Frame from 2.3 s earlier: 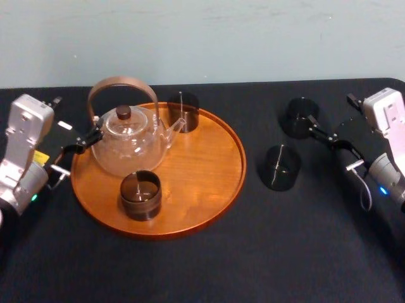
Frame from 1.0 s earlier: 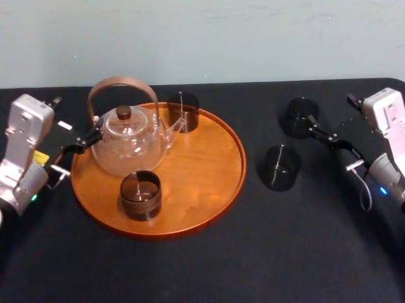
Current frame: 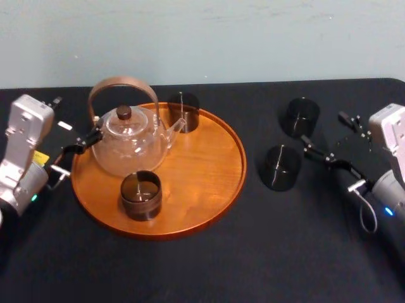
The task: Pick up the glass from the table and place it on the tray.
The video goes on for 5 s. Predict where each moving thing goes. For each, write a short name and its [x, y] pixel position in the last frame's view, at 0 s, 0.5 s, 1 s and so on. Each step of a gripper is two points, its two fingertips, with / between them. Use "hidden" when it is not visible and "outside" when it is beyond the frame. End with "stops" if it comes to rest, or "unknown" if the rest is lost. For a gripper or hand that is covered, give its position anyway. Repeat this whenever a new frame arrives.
smoky glass cup: [281, 168] [281, 168] [281, 168] [281, 168] [281, 168] [281, 166] [278, 166] [277, 167] [277, 167] [262, 157] [229, 156]
robot's right gripper: [305, 141]/[340, 121] [296, 169]/[328, 147] [283, 184]/[313, 163] [279, 188]/[308, 167] [274, 185]/[303, 165] [270, 178]/[299, 160] [260, 177]/[287, 158] [259, 176]/[285, 158] [260, 176]/[284, 159] [245, 168]/[270, 148] [210, 165]/[234, 142]

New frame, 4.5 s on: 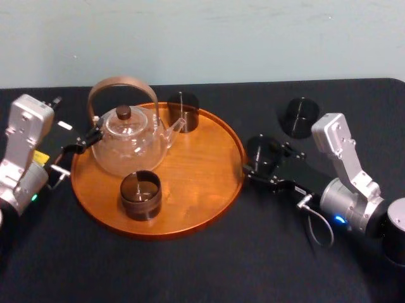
smoky glass cup: [262, 157] [229, 156] [204, 162] [194, 174] [185, 182] [182, 185] stops
robot's right gripper: [245, 168]/[270, 148] [210, 165]/[234, 142] [187, 176]/[210, 152] [179, 188]/[200, 164] [169, 197]/[190, 172] [166, 199]/[187, 174] [167, 204]/[190, 176] [180, 209]/[203, 181] [215, 203]/[240, 177] [267, 175]/[295, 155] [302, 155]/[332, 140]

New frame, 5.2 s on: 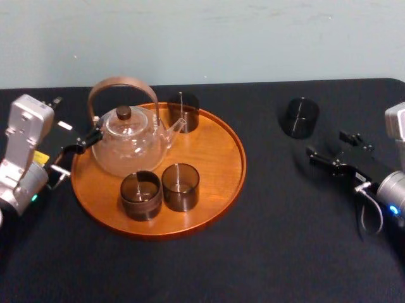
robot's right gripper: [311, 149]/[341, 137] [310, 138]/[340, 127] [300, 133]/[329, 122] [296, 128]/[324, 118] [291, 124]/[320, 114] [286, 122]/[313, 111] stops

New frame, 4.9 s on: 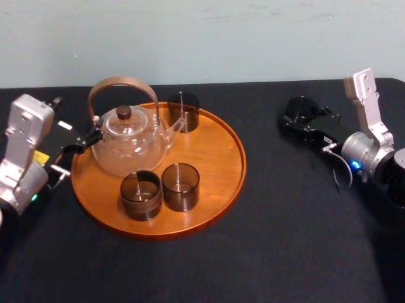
smoky glass cup: [300, 117] [300, 117] [300, 117] [300, 117] [300, 117] [300, 117] [296, 114] [278, 110] [247, 112] [226, 120] [215, 129]
robot's right gripper: [287, 121]/[312, 111] [287, 121]/[312, 111] [287, 121]/[311, 111] [287, 121]/[312, 111] [287, 121]/[312, 111] [286, 121]/[311, 112] [285, 117]/[309, 108] [262, 117]/[285, 103] [231, 120]/[253, 105] [211, 128]/[232, 112] [201, 138]/[221, 121]

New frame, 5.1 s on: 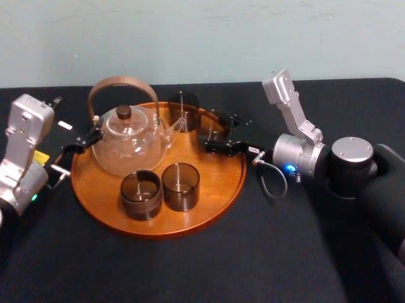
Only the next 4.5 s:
smoky glass cup: [213, 131] [207, 137] stops
robot's right gripper: [200, 139]/[219, 123] [196, 145]/[215, 129] [195, 146]/[214, 130] [195, 146]/[214, 130] [195, 147]/[216, 129] [202, 151]/[223, 133] [214, 161]/[235, 143] [245, 149]/[268, 132] [292, 118]/[319, 106] [288, 120]/[315, 108]

